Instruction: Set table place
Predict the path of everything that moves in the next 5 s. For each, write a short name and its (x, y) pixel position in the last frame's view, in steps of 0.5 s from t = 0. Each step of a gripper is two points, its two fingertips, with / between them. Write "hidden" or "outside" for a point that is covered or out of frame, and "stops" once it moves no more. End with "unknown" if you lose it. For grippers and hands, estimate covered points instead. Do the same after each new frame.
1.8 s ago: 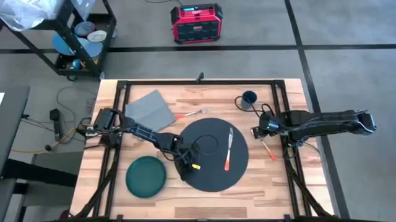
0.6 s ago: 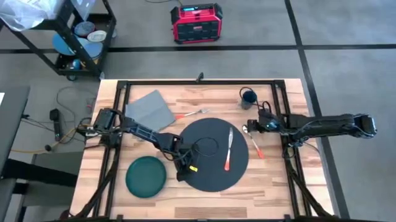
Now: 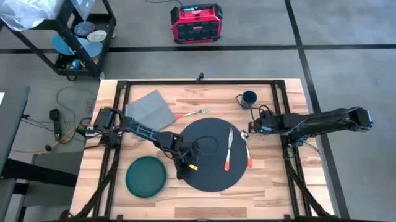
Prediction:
spoon with orange handle: (247, 148) (247, 148) (246, 149) (246, 147) (254, 141) (262, 134) (261, 138) (261, 141) (261, 141) (260, 141) (258, 142)
right gripper: (249, 133)/(250, 129) (247, 135)/(247, 132) (244, 138)/(244, 134) (244, 136)/(245, 134) (252, 135)/(253, 132) (260, 133)/(261, 130) (255, 136)/(256, 132) (250, 138)/(250, 133) (254, 141)/(253, 135) (255, 144)/(254, 138) (253, 146)/(254, 142)

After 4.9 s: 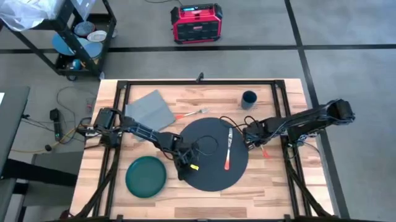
spoon with orange handle: (259, 142) (254, 144) (248, 147) (236, 150) stops
left gripper: (182, 176)/(186, 175) (184, 174)/(188, 172) (186, 172)/(190, 170) (186, 171)/(191, 169) (185, 171)/(189, 170) (184, 171)/(189, 170) (179, 172)/(184, 170) (168, 156)/(173, 155) (173, 122)/(177, 119) (169, 113)/(174, 109) (165, 107)/(171, 102)
right gripper: (254, 146)/(254, 141) (251, 147)/(252, 144) (246, 148)/(248, 147) (234, 151)/(236, 150) (234, 150)/(236, 149) (233, 151)/(237, 149) (233, 149)/(239, 145) (246, 148)/(247, 141) (249, 141)/(247, 134) (249, 136)/(247, 129) (249, 135)/(247, 128)

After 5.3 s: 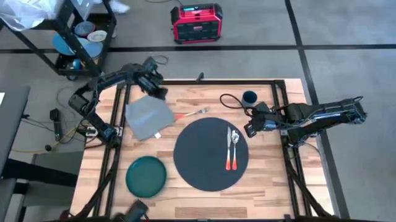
gray cloth napkin: (149, 115) (149, 115) (149, 115) (148, 115) (149, 115) (154, 112) (162, 106) (166, 103) (163, 105) (154, 109) (154, 111)
left gripper: (161, 102)/(168, 96) (170, 125)/(181, 117) (168, 126)/(177, 118) (167, 126)/(173, 119) (171, 123)/(173, 121) (172, 115)/(174, 113) (170, 105)/(172, 103) (169, 102)/(171, 100) (167, 102)/(169, 100) (158, 102)/(160, 100) (159, 103)/(161, 101)

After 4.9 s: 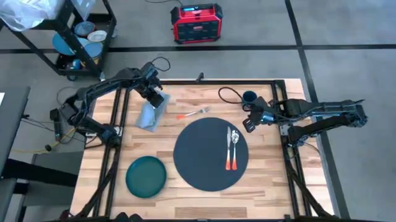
gray cloth napkin: (152, 111) (159, 109) (166, 83) (164, 93) (161, 102) (158, 111) (158, 117) stops
left gripper: (158, 104)/(160, 102) (161, 100)/(163, 98) (163, 83)/(165, 81) (161, 88)/(163, 86) (159, 93)/(161, 91) (159, 99)/(161, 97) (166, 109)/(168, 107) (172, 108)/(177, 105) (168, 101)/(175, 97) (166, 99)/(173, 96) (170, 102)/(175, 100)

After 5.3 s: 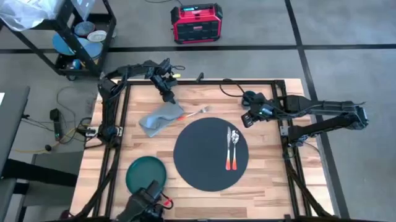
gray cloth napkin: (161, 118) (161, 116) (166, 88) (165, 93) (167, 89) (152, 77) (174, 80) (161, 71) (164, 82) (167, 94) (155, 92)
left gripper: (171, 104)/(176, 102) (171, 101)/(173, 99) (165, 86)/(167, 84) (165, 88)/(167, 86) (165, 81)/(167, 80) (154, 72)/(155, 70) (165, 76)/(167, 74) (159, 72)/(160, 71) (166, 81)/(168, 80) (167, 85)/(169, 84) (154, 84)/(156, 82)

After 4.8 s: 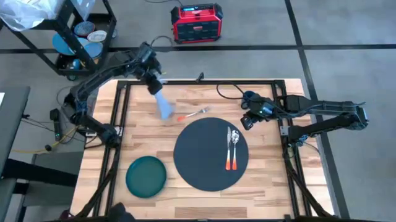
gray cloth napkin: (161, 98) (145, 83) (152, 85) (160, 87) (171, 89) (182, 95) (157, 82) (163, 98) (159, 90) (156, 94) (156, 100)
left gripper: (158, 88)/(160, 86) (148, 78)/(150, 76) (150, 78)/(152, 76) (153, 78)/(154, 76) (160, 79)/(162, 77) (170, 80)/(171, 78) (154, 82)/(156, 80) (158, 87)/(160, 86) (157, 82)/(158, 80) (156, 89)/(157, 86) (156, 95)/(157, 93)

